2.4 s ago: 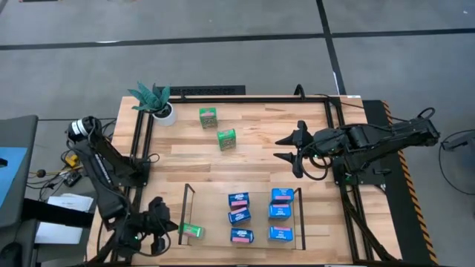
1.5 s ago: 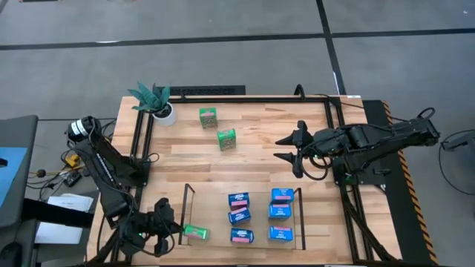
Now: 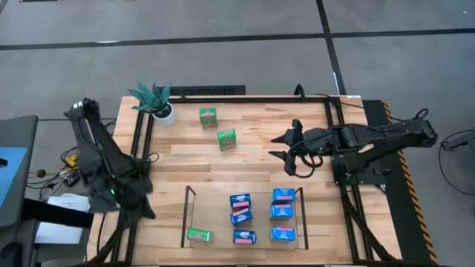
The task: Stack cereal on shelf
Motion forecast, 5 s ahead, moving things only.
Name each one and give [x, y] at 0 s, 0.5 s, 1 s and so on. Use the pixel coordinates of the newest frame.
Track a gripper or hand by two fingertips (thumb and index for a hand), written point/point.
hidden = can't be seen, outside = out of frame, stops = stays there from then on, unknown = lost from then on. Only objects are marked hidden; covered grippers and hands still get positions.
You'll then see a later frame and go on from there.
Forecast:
green cereal box: [226, 139] [226, 139] [226, 139] [226, 139] [226, 139] [226, 139] [226, 139] [226, 139] [225, 139] [219, 143] [210, 164]
robot's left gripper: [156, 218]/[156, 219] [159, 143]/[157, 150] [161, 113]/[165, 128] [203, 120]/[205, 133] [219, 122]/[217, 137] [226, 119]/[225, 133] [228, 126]/[227, 140] [227, 130]/[226, 142] [226, 134]/[225, 141] [221, 133]/[222, 138] [204, 158]/[204, 164]
robot's right gripper: [269, 152]/[272, 141] [269, 147]/[273, 134] [270, 143]/[275, 129] [272, 143]/[277, 128] [274, 144]/[279, 129] [275, 145]/[281, 130] stops

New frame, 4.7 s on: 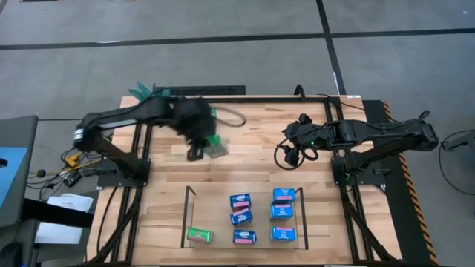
green cereal box: [215, 146] [208, 177] [202, 202] [201, 210] [202, 213] [203, 214] stops
robot's left gripper: [211, 138]/[211, 144] [204, 175]/[203, 182] [201, 199]/[199, 205] [203, 207]/[201, 213] [204, 209]/[202, 215] [205, 211]/[203, 217] [205, 210]/[203, 216] [204, 211]/[202, 217] [204, 210]/[200, 221] [205, 210]/[201, 223] [199, 189]/[195, 203]
robot's right gripper: [277, 145]/[283, 132] [273, 153]/[278, 139] [276, 154]/[281, 141] stops

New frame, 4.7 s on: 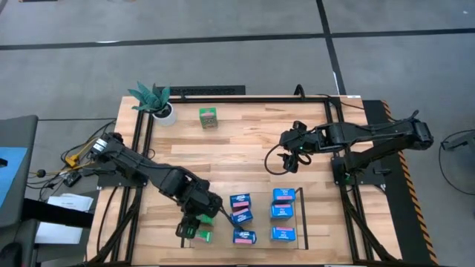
human hand: outside outside outside outside [177, 266]/[172, 260] [180, 266]/[175, 259] [184, 266]/[180, 256] stops
robot's left gripper: [203, 211]/[199, 224] [208, 156]/[205, 170] [206, 112]/[204, 124] [203, 107]/[203, 116] [207, 97]/[209, 107] [212, 98]/[211, 112] [210, 104]/[210, 118] stops

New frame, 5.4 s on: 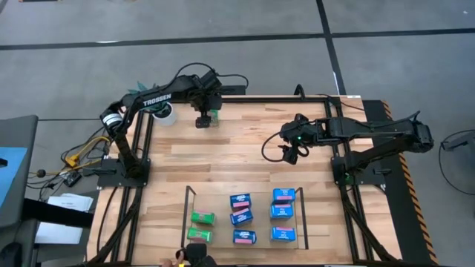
green cereal box: [210, 117] [210, 117] [210, 117] [210, 118] [209, 119] [209, 136] [210, 172] [209, 193] [207, 197] [206, 199] [207, 202]
robot's left gripper: [209, 107]/[209, 120] [210, 106]/[209, 119] [209, 108]/[208, 121] [208, 111]/[208, 120] [208, 113]/[208, 120] [203, 124]/[204, 131] [203, 164]/[203, 173] [206, 190]/[205, 198] [205, 194]/[203, 203] stops

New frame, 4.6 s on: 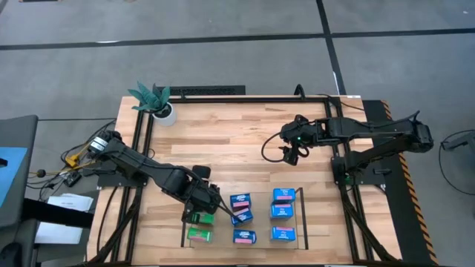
robot's left gripper: [206, 193]/[204, 201] [206, 195]/[204, 203] [207, 195]/[204, 203] [208, 195]/[205, 207] [204, 190]/[201, 206] [203, 173]/[199, 191] [182, 135]/[180, 155] [178, 151]/[177, 166] [179, 151]/[179, 163] [182, 154]/[184, 166] [182, 156]/[183, 167]
robot's right gripper: [279, 148]/[284, 135] [279, 148]/[284, 135] [279, 148]/[284, 135] [279, 148]/[284, 135] [279, 148]/[284, 135] [288, 140]/[290, 125] [314, 127]/[316, 111] [309, 138]/[311, 124] [300, 145]/[301, 133] [294, 145]/[298, 135] [294, 146]/[298, 135]

